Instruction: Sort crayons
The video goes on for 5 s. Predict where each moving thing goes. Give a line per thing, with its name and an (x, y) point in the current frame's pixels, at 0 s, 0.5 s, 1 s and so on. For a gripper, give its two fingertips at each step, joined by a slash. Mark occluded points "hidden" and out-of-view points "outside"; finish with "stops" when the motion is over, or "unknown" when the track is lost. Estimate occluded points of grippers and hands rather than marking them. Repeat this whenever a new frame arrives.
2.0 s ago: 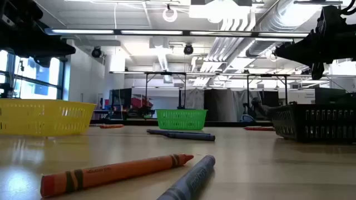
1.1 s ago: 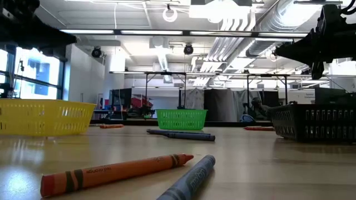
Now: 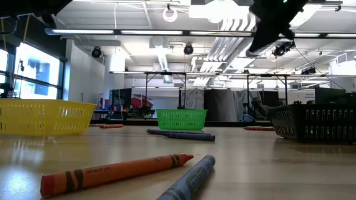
red crayon: (261, 129) (261, 129) (261, 129) (261, 129) (261, 129) (261, 129) (261, 129) (261, 129) (266, 129) (272, 116) (277, 80)
robot's left gripper: outside outside (83, 6)/(83, 6) outside outside outside outside outside outside outside outside
robot's right gripper: (250, 54)/(250, 54) (254, 87)/(255, 87) (255, 103)/(260, 104) (261, 117)/(265, 117) (267, 125)/(270, 125) (264, 125)/(268, 125) (263, 125)/(267, 125) (273, 135)/(277, 135) (274, 136)/(275, 136) (272, 121)/(272, 121) (268, 78)/(268, 78)

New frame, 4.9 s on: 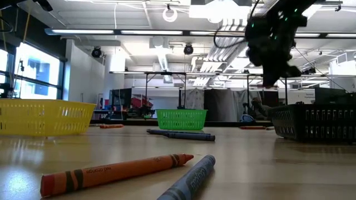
red crayon: (271, 86) (303, 58) (316, 85) (324, 102) hidden hidden hidden hidden hidden hidden hidden
robot's right gripper: (266, 86)/(266, 86) (315, 59)/(315, 59) (335, 91)/(336, 91) (323, 107)/(324, 107) (325, 105)/(329, 107) (285, 80)/(288, 82) (284, 98)/(287, 97) (271, 108)/(271, 107) (271, 111)/(267, 110) (275, 120)/(271, 119) (271, 121)/(268, 120)

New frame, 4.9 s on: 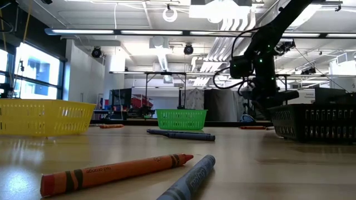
gray crayon: (276, 128) (276, 128) (276, 128) (274, 125) (247, 101) (191, 82) (173, 93) hidden hidden hidden hidden
robot's right gripper: (271, 121)/(268, 120) (274, 129)/(270, 128) (275, 131)/(272, 130) (284, 130)/(284, 130) (244, 101)/(244, 101) (180, 66)/(180, 66) (170, 94)/(170, 94) (176, 107)/(176, 107) (180, 111)/(180, 111) (180, 112)/(182, 112) (194, 94)/(196, 95)

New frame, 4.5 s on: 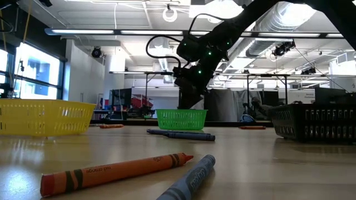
blue crayon: (189, 134) (189, 134) (189, 134) (189, 134) (189, 134) (189, 134) (189, 134) (191, 133) (193, 133) (181, 73) (178, 37)
robot's right gripper: (180, 112)/(182, 112) (194, 94)/(196, 95) (194, 102)/(197, 103) (191, 115)/(195, 115) (197, 132)/(202, 131) (185, 125)/(191, 126) (191, 135)/(196, 134) (196, 147)/(198, 146) (200, 134)/(200, 134) (188, 71)/(188, 71) (180, 42)/(180, 42)

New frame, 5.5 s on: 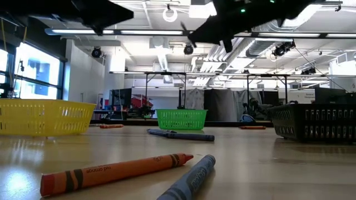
blue crayon: (189, 34) (192, 26) (190, 24) (179, 23) (168, 21) (161, 20) (161, 21) (161, 23) (156, 13) hidden hidden
blue crayon: (189, 137) (189, 137) (189, 137) (189, 137) (189, 137) (189, 137) (189, 137) (189, 137) (191, 137) (184, 135) (179, 134)
robot's left gripper: (136, 15)/(136, 15) (154, 32)/(154, 32) (160, 13)/(161, 8) (162, 7)/(163, 1) (162, 15)/(163, 8) (163, 23)/(164, 17) (163, 23)/(164, 18) (163, 27)/(164, 21) (159, 16)/(159, 10) (147, 1)/outside (144, 9)/(144, 3)
robot's right gripper: (190, 37)/(190, 37) (192, 30)/(192, 30) (192, 27)/(192, 29) (192, 27)/(192, 29) (192, 31)/(193, 33) (199, 55)/(199, 56) (217, 89)/(218, 91) (195, 123)/(196, 124) (194, 139)/(196, 140) (196, 140)/(198, 141) (192, 118)/(190, 117)

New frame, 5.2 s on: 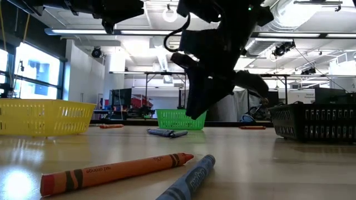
blue crayon: (179, 134) (179, 134) (177, 134) (174, 134) (173, 134) (185, 135) (235, 143) (309, 157) hidden hidden hidden
blue crayon: (159, 133) (159, 133) (155, 133) (152, 133) stops
robot's left gripper: (144, 11)/(144, 6) (144, 12)/(144, 7) (144, 13)/(143, 8) (143, 15)/(143, 10) (143, 18)/(143, 13) (143, 18)/(143, 13) (142, 20)/(142, 15) (142, 20)/(142, 15) (142, 24)/(142, 19) (141, 26)/(141, 21) (132, 44)/(130, 40)
robot's right gripper: (192, 118)/(188, 116) (184, 121)/(181, 119) (182, 135)/(178, 133) (183, 144)/(180, 142) (189, 149)/(188, 148) (194, 136)/(194, 136) (195, 91)/(194, 91) (199, 84)/(199, 84) (220, 91)/(220, 91) (221, 85)/(221, 85) (218, 93)/(218, 93)

